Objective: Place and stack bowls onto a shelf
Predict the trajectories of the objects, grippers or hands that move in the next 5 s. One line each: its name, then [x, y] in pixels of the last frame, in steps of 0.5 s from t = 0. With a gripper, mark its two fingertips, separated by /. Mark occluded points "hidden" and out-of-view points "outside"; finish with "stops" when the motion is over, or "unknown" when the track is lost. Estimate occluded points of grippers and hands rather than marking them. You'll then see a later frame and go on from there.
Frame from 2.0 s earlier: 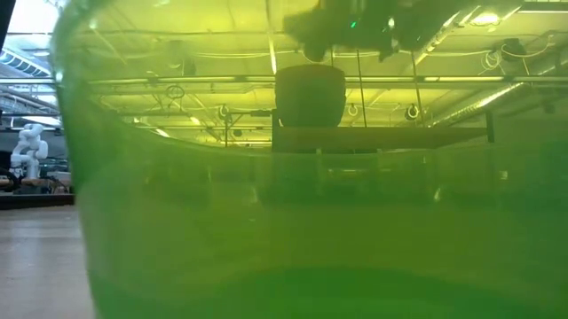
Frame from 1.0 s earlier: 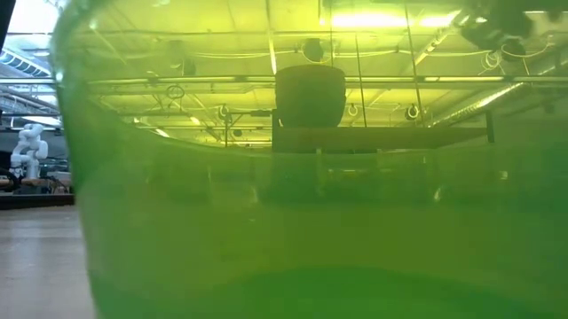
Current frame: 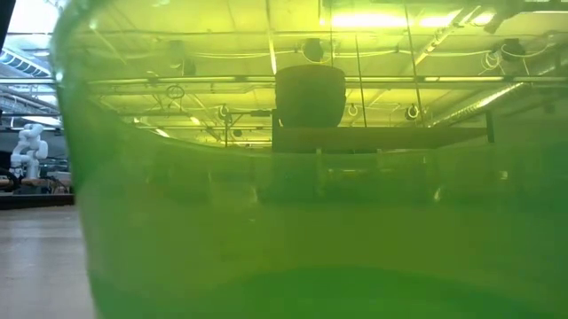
purple translucent bowl: hidden hidden hidden hidden hidden hidden [404, 44] [408, 78] [410, 114] [412, 119] [413, 119]
robot's left gripper: outside outside outside outside outside outside outside outside outside outside [221, 3]/outside
robot's right gripper: outside outside outside outside outside [447, 89]/[447, 89] [412, 42]/[412, 42] [417, 75]/[417, 75] [421, 116]/[421, 116] [421, 120]/[422, 120] [410, 85]/[413, 87]

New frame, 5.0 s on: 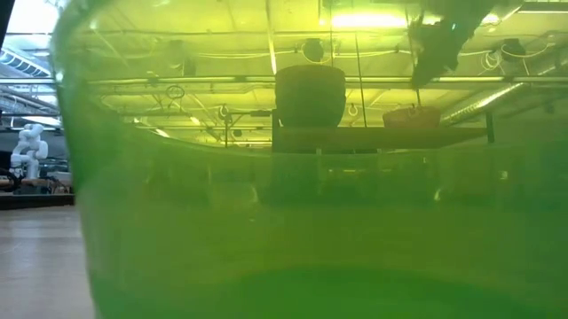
green translucent bowl: [337, 155] [337, 155] [337, 155] [337, 155] [337, 155] [337, 155] [337, 155] [337, 155] [333, 155] [324, 155] [299, 152]
robot's left gripper: [221, 3]/outside [206, 17]/[207, 10] [190, 20]/[193, 10] outside [160, 54]/[170, 26] [203, 118]/[216, 88] [223, 146]/[236, 116] [210, 161]/[221, 134] [207, 164]/[219, 138] [201, 165]/[213, 138] [215, 233]/[233, 211]
robot's right gripper: [410, 85]/[413, 87] [407, 25]/[408, 30] [412, 4]/[412, 10] outside outside stops

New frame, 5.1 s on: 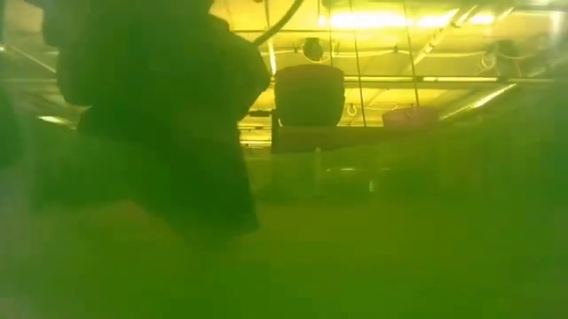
green translucent bowl: [293, 151] [395, 75] [373, 9] [319, 0] [319, 4] [327, 13] [336, 21] [337, 21] [336, 20] [344, 18] [347, 20]
robot's left gripper: [221, 239]/[241, 217] [310, 182]/[311, 181] [345, 53]/[345, 52] [313, 17]/[313, 17] [311, 23]/[311, 23] [311, 25]/[311, 25] [322, 30]/[322, 30] [319, 24]/[319, 24] [320, 21]/[320, 21] [328, 13]/[328, 13] [327, 14]/[328, 14]
robot's right gripper: outside outside outside outside outside outside outside outside [361, 8]/[366, 12] [357, 12]/[362, 15] [358, 17]/[358, 17]

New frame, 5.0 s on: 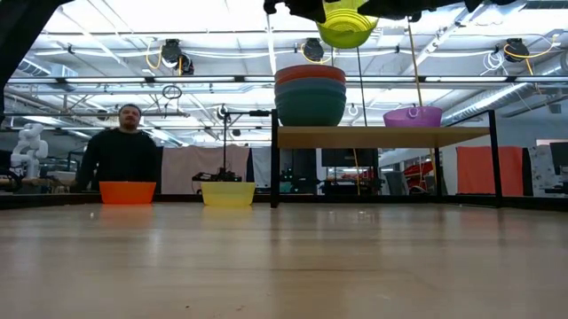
green translucent bowl: [347, 20] [347, 28] [357, 14] [386, 9] [411, 25] [406, 53] [404, 82] [404, 101] [406, 113] stops
robot's left gripper: [327, 14]/[328, 14] [331, 8]/[341, 4] outside outside outside outside outside outside outside outside [220, 44]/[234, 42]
robot's right gripper: [358, 17]/[358, 17] [356, 21]/[356, 21] [364, 10]/[364, 10] outside [418, 15]/[418, 15] [409, 55]/[409, 55] [407, 86]/[407, 86] [404, 104]/[404, 104] [404, 108]/[405, 108] [399, 68]/[402, 69] [408, 22]/[411, 23]

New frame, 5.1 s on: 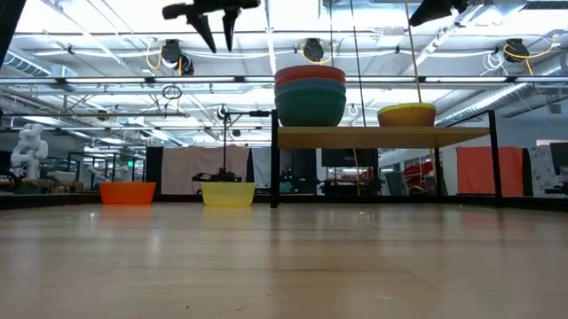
yellow translucent bowl: [228, 194] [228, 194] [228, 194] [228, 194] [228, 194] [228, 194] [228, 194] [228, 194] [226, 194] [228, 191] [212, 131]
robot's left gripper: [217, 54]/[231, 52] [206, 93]/[220, 94] [205, 118]/[219, 118] [203, 143]/[216, 144] [202, 152]/[213, 152] [205, 158]/[215, 159] [212, 175]/[221, 176] [214, 178]/[223, 178] [201, 199]/[209, 200] [208, 196]/[209, 196] [192, 134]/[192, 134]

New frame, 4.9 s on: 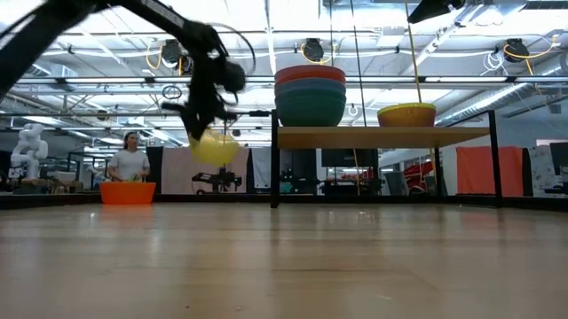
yellow translucent bowl: [214, 147] [206, 69] [248, 18] [279, 8] [294, 8] [296, 11] [296, 12] [297, 12] [295, 16] [295, 18] [299, 16]
robot's left gripper: [195, 149]/[195, 149] [188, 77]/[188, 77] [227, 28]/[227, 28] [266, 8]/[267, 8] [278, 12]/[278, 12] [278, 13]/[278, 13] [277, 15]/[277, 15] [280, 14]/[281, 14] [278, 21]/[278, 21] [278, 22]/[278, 22] [283, 18]/[283, 18]
robot's right gripper: [408, 19]/[411, 19] [405, 17]/[408, 18] outside outside [319, 2]/[320, 5] outside/[317, 1] outside [330, 3]/[335, 3] [325, 2]/[330, 3] [325, 0]/[330, 1] [325, 13]/[330, 13]

